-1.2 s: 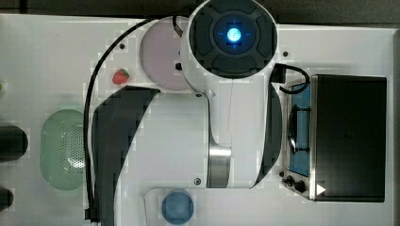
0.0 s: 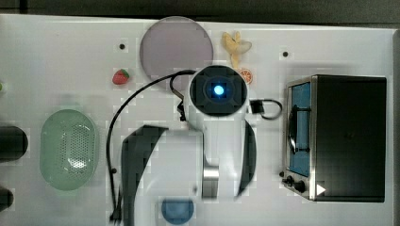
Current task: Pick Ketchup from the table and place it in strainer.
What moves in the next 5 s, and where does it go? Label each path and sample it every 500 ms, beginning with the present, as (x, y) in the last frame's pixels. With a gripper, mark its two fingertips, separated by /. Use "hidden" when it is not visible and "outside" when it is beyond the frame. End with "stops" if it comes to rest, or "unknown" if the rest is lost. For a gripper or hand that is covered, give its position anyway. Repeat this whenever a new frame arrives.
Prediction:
red ketchup bottle: hidden hidden (202, 117) (203, 117) (203, 117) (204, 118) (192, 123) (160, 127) (119, 127) (86, 131) (67, 141)
gripper: (222, 138)/(193, 116) (220, 128)/(189, 125) (220, 126)/(191, 129) (214, 132)/(189, 135) (210, 141)/(192, 143) (213, 131)/(194, 134) (216, 139)/(192, 142) (173, 137)/(146, 143) (123, 142)/(98, 146) (76, 151)/(52, 151) (68, 158)/(46, 157)

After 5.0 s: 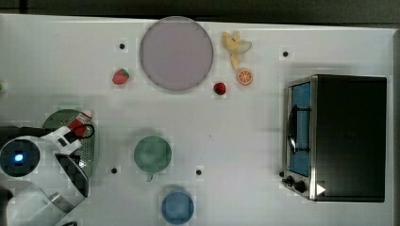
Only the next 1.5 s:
red ketchup bottle: (66, 142) (69, 146) (71, 150) (73, 152)
gripper: (69, 159)/(47, 157) (77, 161)/(47, 159) (76, 149)/(44, 142) (82, 124)/(44, 102)

